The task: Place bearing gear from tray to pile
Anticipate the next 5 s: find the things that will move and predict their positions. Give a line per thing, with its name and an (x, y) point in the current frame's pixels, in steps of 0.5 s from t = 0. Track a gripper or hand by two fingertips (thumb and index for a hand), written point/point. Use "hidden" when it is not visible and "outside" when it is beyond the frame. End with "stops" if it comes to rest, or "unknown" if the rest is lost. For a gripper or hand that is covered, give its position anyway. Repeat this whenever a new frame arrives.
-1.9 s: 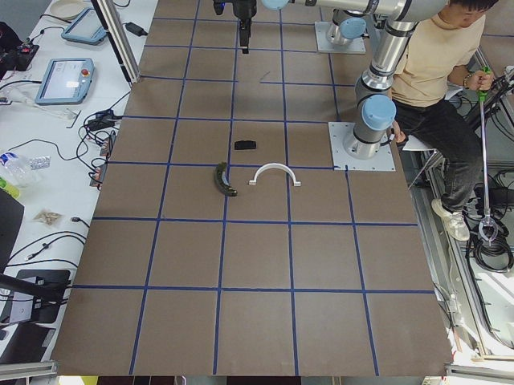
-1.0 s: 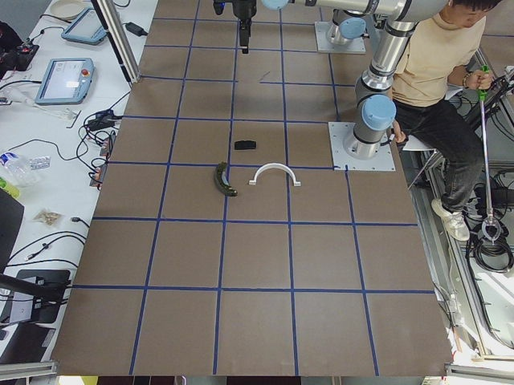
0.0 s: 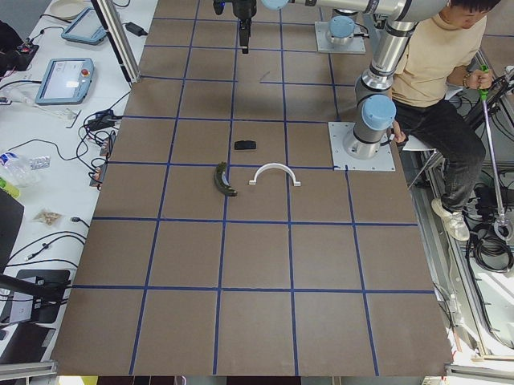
hand on the right: (485, 71)/(490, 78) (484, 71)/(489, 78) (484, 72)/(488, 78) (483, 72)/(488, 79) (481, 73)/(486, 79) (480, 73)/(485, 80) (481, 72)/(486, 80) (482, 72)/(487, 79) (482, 68)/(487, 76) (474, 75)/(477, 83) (463, 87)/(461, 95)

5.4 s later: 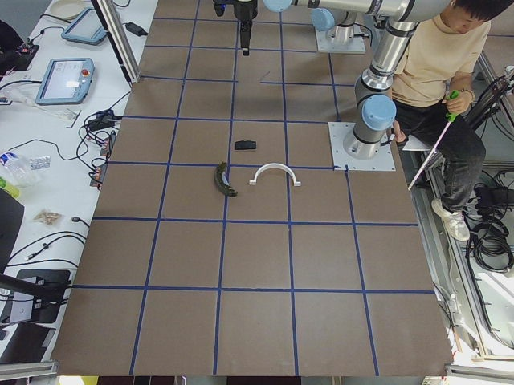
small black bearing gear: hidden hidden hidden hidden hidden (233, 62) (239, 72) (246, 82) (250, 87) stops
hand on the left: (403, 135)/(399, 142) (404, 134)/(400, 141) (406, 132)/(402, 139) (419, 120)/(414, 128) (432, 109)/(425, 116) (441, 102)/(433, 110) (440, 107)/(432, 114) (439, 112)/(431, 119) (435, 111)/(428, 120) (429, 105)/(422, 117) (425, 101)/(420, 112)
hand on the right: (454, 96)/(448, 104) (449, 100)/(444, 108) (444, 103)/(440, 112) (441, 106)/(437, 114) (438, 109)/(434, 116) (435, 112)/(432, 119) (434, 116)/(430, 125) (433, 121)/(428, 130) (431, 122)/(427, 133) (428, 122)/(427, 133) (424, 120)/(423, 130)
robot's right gripper: outside outside outside (222, 20)/(222, 17) (224, 45)/(224, 43) (236, 70)/(237, 67) (249, 87)/(249, 84) (245, 87)/(245, 80) (235, 55)/(236, 45) (232, 25)/(232, 15) (237, 5)/outside

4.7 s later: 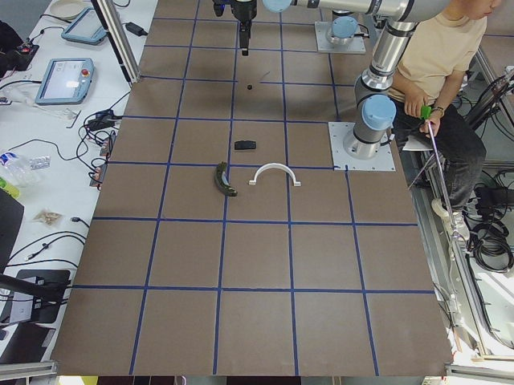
hand on the left: (426, 103)/(420, 115) (425, 99)/(420, 110) (423, 96)/(421, 104) outside outside outside (496, 111)/(497, 119) (497, 117)/(497, 126) (509, 115)/(510, 124) (506, 115)/(507, 124) (503, 114)/(504, 123)
hand on the right: (426, 122)/(427, 133) (422, 118)/(421, 128) (420, 112)/(416, 121) (450, 73)/(447, 80) (468, 50)/(466, 56) outside outside outside outside outside outside
robot's left gripper: (246, 56)/(248, 40) (245, 56)/(247, 41) (243, 62)/(244, 46) (238, 69)/(239, 54) (240, 81)/(240, 68) (248, 91)/(248, 78) (250, 93)/(250, 80) (249, 94)/(249, 81) (248, 93)/(249, 84) (248, 92)/(249, 88) (244, 85)/(244, 81)
robot's right gripper: (233, 16)/(232, 6) outside outside outside outside outside outside outside outside outside outside

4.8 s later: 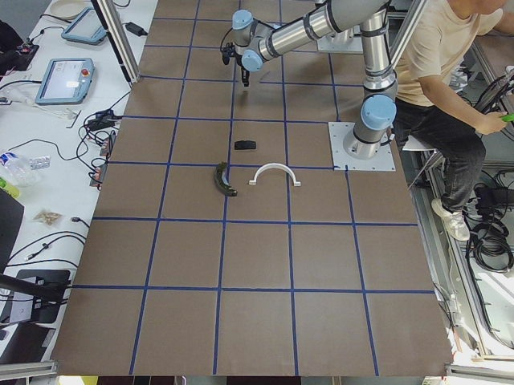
small black bearing gear: (247, 84) (248, 106) (249, 128) (251, 151) (251, 155) stops
small black bearing gear: hidden hidden hidden (224, 33) (233, 62) (239, 78) (242, 83) stops
hand on the left: (504, 115)/(504, 124) (502, 113)/(503, 122) (501, 112)/(502, 120) (500, 110)/(501, 119) (505, 109)/(506, 119) outside outside outside outside outside (512, 90)/(512, 99)
robot's left gripper: (246, 87)/(246, 83) (243, 92)/(243, 89) (245, 127)/(245, 123) (250, 153)/(251, 149) (251, 158)/(252, 148) (242, 150)/(245, 132) (237, 101)/(239, 84) (240, 62)/(243, 46) (247, 62)/(249, 46) (240, 77)/(241, 62) (241, 88)/(241, 74)
robot's right gripper: outside outside (221, 2)/(221, 1) (222, 33)/(223, 31) (234, 65)/(234, 63) (239, 86)/(239, 85) (240, 89)/(241, 86) (232, 82)/(235, 72) (223, 51)/(226, 42) (229, 16)/(232, 7) outside

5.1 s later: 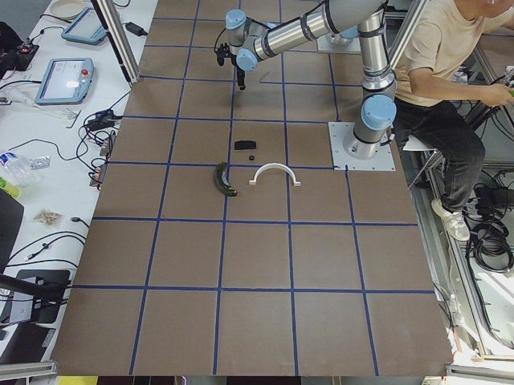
small black bearing gear: (243, 86) (243, 86) (243, 86) (240, 86) (237, 86) (239, 106) (246, 130) (251, 141) (256, 152) (259, 158) (259, 158)
robot's left gripper: (242, 90)/(242, 77) (243, 91)/(244, 79) (244, 90)/(244, 85) (242, 87)/(242, 84) (236, 87)/(236, 84) (242, 113)/(242, 109) (249, 148)/(251, 144) (255, 158)/(256, 152) (252, 159)/(256, 143) (242, 126)/(246, 109) (244, 66)/(245, 49)

